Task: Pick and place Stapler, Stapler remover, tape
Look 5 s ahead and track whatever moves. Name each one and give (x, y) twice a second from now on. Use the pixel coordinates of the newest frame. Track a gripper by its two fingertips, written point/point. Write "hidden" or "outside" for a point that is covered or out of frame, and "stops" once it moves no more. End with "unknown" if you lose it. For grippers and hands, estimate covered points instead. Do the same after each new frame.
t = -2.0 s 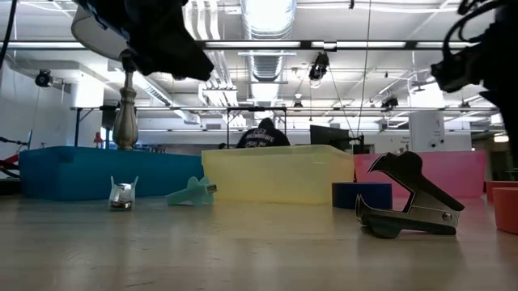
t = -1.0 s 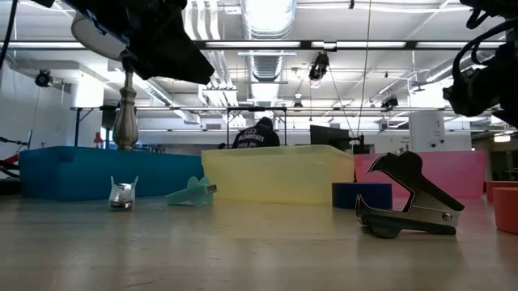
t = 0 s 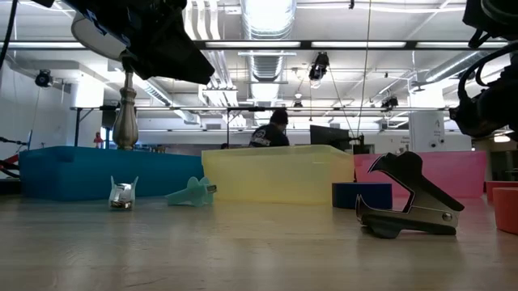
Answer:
small yellow stapler: hidden (488, 156) (386, 58) (386, 49) (388, 51) (367, 67) (347, 83) (231, 59) (159, 141) hidden hidden
robot's left gripper: (209, 80)/(214, 72) (212, 76)/(217, 67) (281, 53)/(284, 32) (369, 45)/(381, 15) (373, 59)/(384, 37) (374, 59)/(378, 50) (340, 88)/(344, 81) (229, 59)/(233, 57) (157, 133)/(162, 132) (126, 172)/(131, 172) (132, 165)/(143, 167)
robot's right gripper: outside outside (404, 68)/(396, 76) (402, 61)/(392, 71) (404, 63)/(393, 73) (403, 63)/(393, 74) (445, 108)/(434, 119) (448, 117)/(439, 125) (448, 119)/(439, 127) stops

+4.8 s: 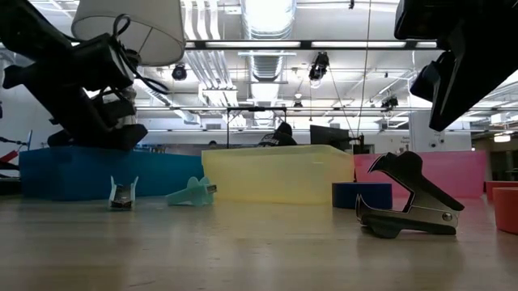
mint green staple remover: (123, 194) (123, 194) (123, 194) (123, 194) (144, 197) (160, 199) (160, 200) (138, 197) (136, 195) (124, 195) (121, 195)
robot's left gripper: (126, 170)/(135, 171) (169, 131)/(177, 132) (157, 112)/(148, 106) (127, 179)/(103, 188) (144, 200)/(120, 210) (186, 159)/(163, 164) (194, 171)/(159, 187) (209, 171)/(174, 187) (164, 177)/(128, 187) (152, 206)/(118, 214) (142, 206)/(119, 213)

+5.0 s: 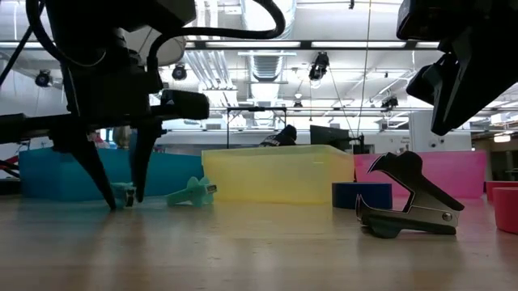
mint green staple remover: (121, 195) (197, 166) (273, 137) hidden hidden hidden hidden hidden hidden hidden hidden
mint green staple remover: (193, 192) (193, 192) (193, 192) (193, 192) (193, 192) (193, 192) (193, 192) (194, 192) (196, 192) (213, 171) (282, 101)
robot's left gripper: (142, 206)/(119, 213) (190, 162)/(183, 166) (305, 104)/(304, 106) (289, 181)/(290, 184) (289, 122)/(291, 123) (214, 144)/(205, 144) (198, 181)/(190, 186) (202, 187)/(197, 193) (205, 194)/(199, 199) (220, 178)/(220, 179) (295, 88)/(296, 88)

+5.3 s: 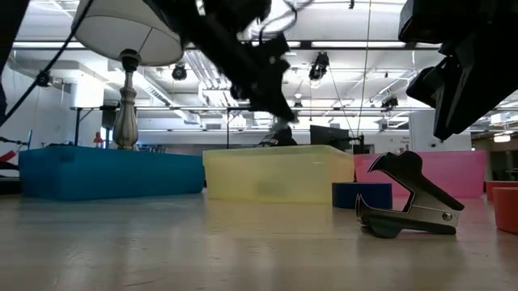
black staple remover: (410, 198) (410, 198) (410, 198) (410, 198) (410, 198) (410, 198) (410, 198) (404, 199) (400, 199) (355, 173) (299, 141)
robot's left gripper: (290, 118)/(292, 118) (278, 174)/(282, 175) (290, 116)/(297, 115) (311, 51)/(312, 39) (264, 23)/(258, 4) (211, 52)/(203, 44) (195, 85)/(187, 76) (195, 88)/(183, 77) (199, 88)/(190, 78) stops
robot's right gripper: (453, 132)/(443, 137) (453, 132)/(443, 136) (453, 132)/(443, 136) (411, 114)/(404, 118) (360, 56)/(351, 64) (336, 43)/(321, 60) (453, 79)/(423, 104) (443, 218)/(419, 213) (415, 258)/(401, 250) (335, 117)/(334, 117) (296, 140)/(298, 139)

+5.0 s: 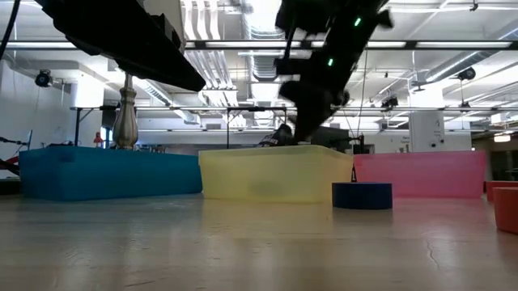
blue tape roll: (362, 196) (362, 196) (362, 196) (362, 196) (361, 196) (359, 196) (358, 196) (373, 196) (426, 151) (420, 142) (403, 152)
robot's right gripper: (296, 140)/(298, 139) (306, 176)/(309, 174) (307, 177)/(311, 174) (316, 134)/(320, 135) (365, 115)/(367, 119) (387, 180)/(390, 179) (362, 165)/(367, 165) (368, 203)/(372, 200) (431, 161)/(431, 160) (413, 103)/(414, 102) (404, 156)/(407, 155)

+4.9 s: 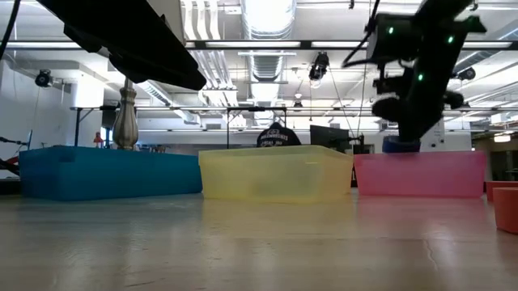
red tape roll: (506, 192) (506, 192) (506, 192) (506, 192) (506, 192) (506, 192) (507, 190) (495, 180) (430, 139) (397, 135) (404, 165)
robot's left gripper: (202, 84)/(195, 69) (203, 84)/(196, 70) (202, 84)/(195, 70) (203, 84)/(195, 70) (203, 83)/(196, 68) (207, 82)/(200, 70) (208, 83)/(200, 72) (208, 83)/(200, 73) (210, 84)/(202, 74) stops
robot's right gripper: (403, 147)/(406, 146) (410, 173)/(414, 172) (401, 164)/(410, 162) (404, 128)/(410, 129) outside outside outside (515, 204)/outside (421, 132)/(421, 133) (385, 136)/(388, 135) (390, 169)/(395, 167)

